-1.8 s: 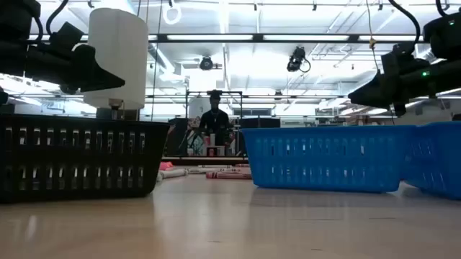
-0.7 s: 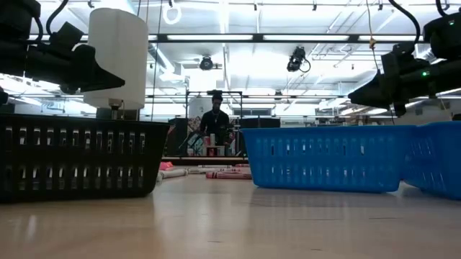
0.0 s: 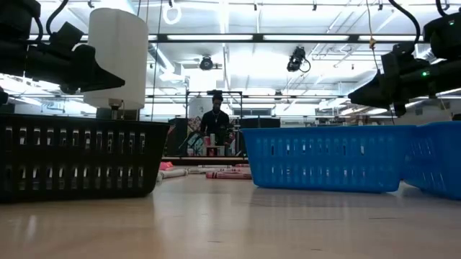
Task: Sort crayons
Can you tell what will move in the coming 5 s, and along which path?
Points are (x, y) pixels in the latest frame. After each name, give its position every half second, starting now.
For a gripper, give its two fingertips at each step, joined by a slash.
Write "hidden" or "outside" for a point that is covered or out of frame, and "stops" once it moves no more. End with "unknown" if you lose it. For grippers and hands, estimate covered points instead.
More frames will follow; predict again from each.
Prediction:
robot's left gripper: (122, 84)/(125, 83) (123, 73)/(125, 65) (112, 77)/(115, 70) (112, 70)/(114, 61) (121, 56)/(121, 46) (137, 33)/(136, 23) (156, 26)/(158, 17) (183, 36)/(186, 26) (188, 63)/(193, 56) (182, 62)/(187, 54) (164, 53)/(169, 44)
robot's right gripper: (349, 97)/(351, 101) (349, 97)/(351, 101) (349, 97)/(351, 101) (347, 73)/(349, 79) (350, 50)/(350, 58) (311, 63)/(313, 72) (275, 23)/(274, 33) (283, 76)/(285, 80) (340, 125)/(341, 127) (305, 144)/(306, 145) (286, 162)/(288, 161)

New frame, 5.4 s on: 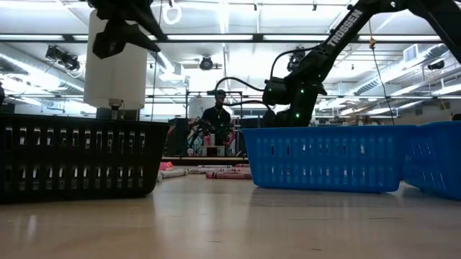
white marker with dark cap: hidden hidden (269, 112) (274, 77) hidden hidden hidden hidden hidden hidden hidden
robot's left gripper: (160, 49)/(165, 40) (160, 49)/(165, 39) (143, 66)/(148, 60) (152, 63)/(156, 59) (159, 68)/(163, 65) (164, 83)/(168, 81) (167, 83)/(170, 79) (176, 76)/(180, 71) (182, 73)/(187, 68) (185, 74)/(190, 69) (175, 71)/(180, 65)
robot's right gripper: (284, 172)/(285, 171) (285, 167)/(285, 167) (264, 109)/(264, 110) (266, 72)/(265, 75) (286, 71)/(285, 75) (321, 118)/(320, 124) (308, 94)/(307, 103) (322, 119)/(322, 123) (326, 141)/(328, 143) (330, 146)/(326, 149) (333, 163)/(330, 162)

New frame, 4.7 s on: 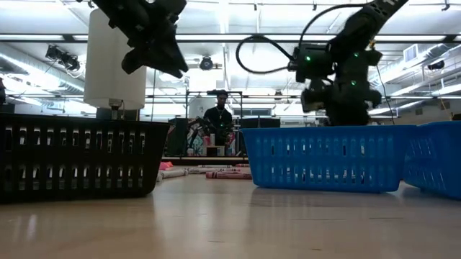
slim dark pen: hidden hidden hidden hidden hidden (351, 89) (401, 61) hidden hidden hidden hidden
robot's left gripper: (181, 76)/(186, 71) (173, 69)/(177, 63) (170, 70)/(174, 64) (163, 70)/(167, 64) (169, 57)/(170, 52) (176, 34)/(172, 24) (179, 37)/(176, 27) (183, 42)/(181, 32) (183, 43)/(181, 32) (184, 45)/(183, 34) (186, 55)/(189, 46)
robot's right gripper: (343, 160)/(339, 163) (338, 169)/(335, 168) (344, 176)/(341, 174) (342, 171)/(342, 171) (343, 137)/(344, 137) (357, 80)/(358, 82) (440, 55)/(441, 58) outside outside (346, 112)/(347, 117) (318, 148)/(314, 149)

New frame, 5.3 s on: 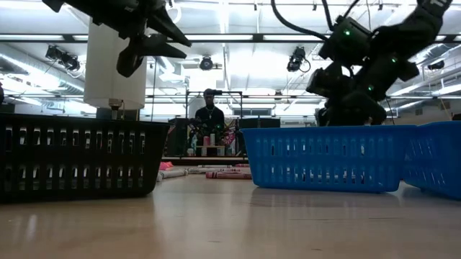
slim grey pen: hidden hidden hidden hidden (290, 123) (319, 80) hidden hidden hidden hidden hidden
robot's left gripper: (187, 54)/(191, 44) (188, 51)/(193, 40) (189, 50)/(193, 40) (189, 50)/(193, 40) (172, 75)/(176, 67) (161, 87)/(165, 79) (161, 86)/(165, 79) (164, 84)/(168, 77) (161, 95)/(164, 90) (146, 113)/(148, 106) (135, 131)/(137, 124)
robot's right gripper: (312, 154)/(308, 153) (306, 172)/(303, 171) (305, 176)/(305, 176) (301, 170)/(300, 170) (284, 130)/(284, 132) (300, 81)/(301, 83) (410, 70)/(410, 73) outside outside/(457, 158) (424, 83)/(421, 93) (347, 69)/(347, 76)

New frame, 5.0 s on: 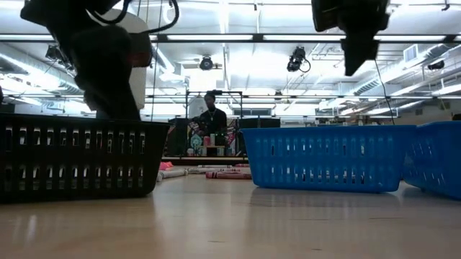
white marker: hidden hidden hidden hidden hidden (162, 84) (230, 79) (304, 95) hidden hidden hidden
black plastic basket: (76, 158) (76, 158) (76, 141) (77, 149) (78, 158) stops
robot's left gripper: (135, 131)/(137, 124) (146, 163)/(152, 162) (142, 178)/(147, 181) (140, 179)/(141, 179) (151, 148)/(151, 148) (160, 68)/(160, 66) (249, 80)/(250, 78) (337, 122)/(338, 121) (326, 145)/(336, 139) (291, 121)/(298, 115) (240, 114)/(243, 110)
robot's right gripper: (347, 69)/(347, 76) (329, 76)/(328, 80) (328, 72)/(326, 76) (326, 70)/(325, 75) (324, 71)/(323, 76) (316, 72)/(316, 76) (316, 72)/(316, 76) (322, 69)/(322, 72) (326, 61)/(326, 65) (324, 64)/(324, 68) (318, 62)/(319, 65)

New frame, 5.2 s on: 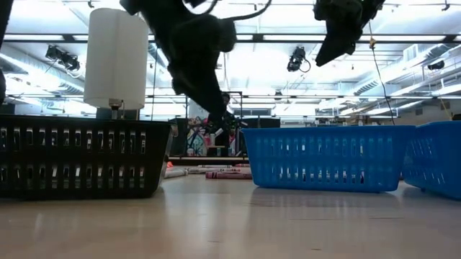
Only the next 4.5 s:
white marker: (171, 173) (171, 173) (171, 173) (171, 173) (171, 173) (171, 173) (195, 142) (271, 91) hidden hidden
robot's left gripper: (219, 115)/(222, 111) (184, 130)/(185, 128) (172, 142)/(181, 136) (169, 151)/(182, 150) (165, 173)/(181, 173) (165, 181)/(170, 182) (179, 153)/(180, 153) (293, 67)/(294, 66) (307, 100)/(308, 98) (298, 87)/(305, 75)
robot's right gripper: (316, 63)/(317, 66) (314, 62)/(314, 65) (311, 58)/(311, 62) (304, 55)/(305, 60) stops

